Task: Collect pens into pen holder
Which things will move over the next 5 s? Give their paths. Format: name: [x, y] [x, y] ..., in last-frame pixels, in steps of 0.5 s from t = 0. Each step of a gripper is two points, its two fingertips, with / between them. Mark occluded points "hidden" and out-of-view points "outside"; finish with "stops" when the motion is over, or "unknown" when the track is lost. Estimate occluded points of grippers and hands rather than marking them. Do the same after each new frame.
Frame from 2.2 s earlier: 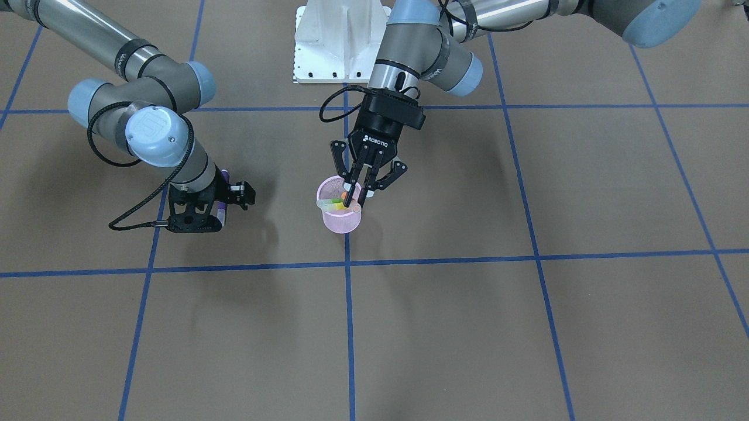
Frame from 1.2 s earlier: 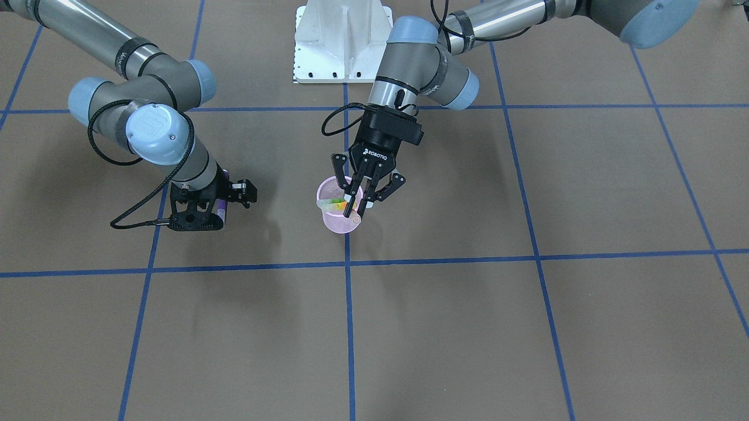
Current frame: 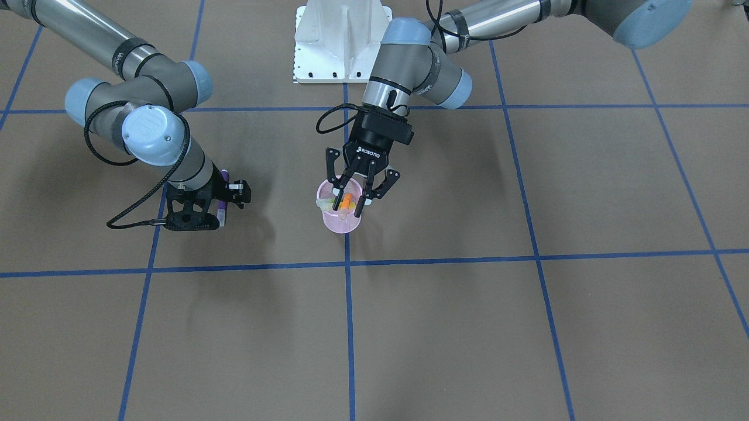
purple pen: [222, 198] [222, 198] [222, 198] [223, 197] [224, 196] [226, 195] [225, 195] [233, 190] [264, 175] [294, 162] [310, 168]
robot's left gripper: [353, 217]/[336, 212] [356, 207]/[310, 189] [356, 208]/[308, 188] [358, 210]/[310, 190] [360, 212]/[312, 192] [385, 221]/[334, 203] [466, 230]/[417, 218] [564, 240]/[515, 230] [583, 242]/[534, 232] [589, 245]/[539, 236] [594, 250]/[545, 242]
robot's right gripper: [242, 206]/[207, 207] [237, 207]/[210, 208] [231, 208]/[214, 209] [230, 208]/[213, 208] [225, 208]/[218, 208] [230, 205]/[223, 206] [229, 202]/[220, 203] [241, 201]/[231, 204] [286, 193]/[276, 199] [320, 179]/[311, 184] [333, 187]/[325, 191]

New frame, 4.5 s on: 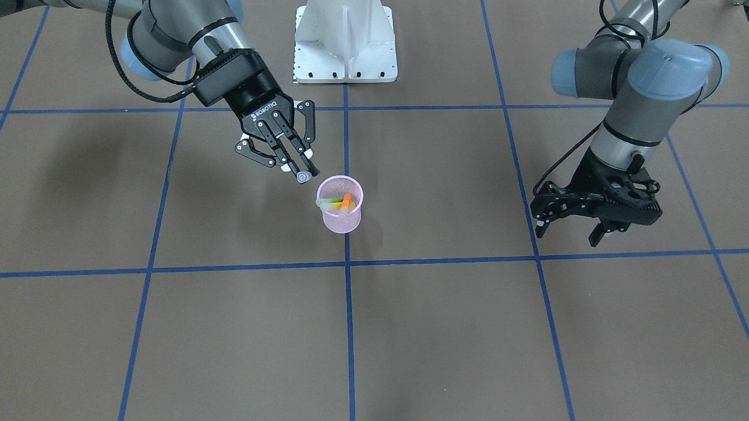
purple pen: [293, 161] [308, 168] [321, 174] [329, 178] [337, 196] [341, 208] stops
robot's left gripper: [588, 245]/[539, 236] [594, 249]/[544, 241] [596, 252]/[547, 244] [597, 253]/[548, 245] [597, 253]/[548, 246] [597, 253]/[548, 246] [623, 257]/[571, 248] [690, 251]/[635, 240] [728, 244]/[672, 236] outside/[709, 227] outside
robot's right gripper: [319, 179]/[310, 184] [333, 186]/[324, 191] [340, 191]/[332, 195] [346, 191]/[338, 195] [348, 190]/[339, 195] [366, 173]/[331, 192] [359, 165]/[313, 186] [274, 185]/[222, 192] [173, 210]/[119, 205] [41, 244]/outside outside

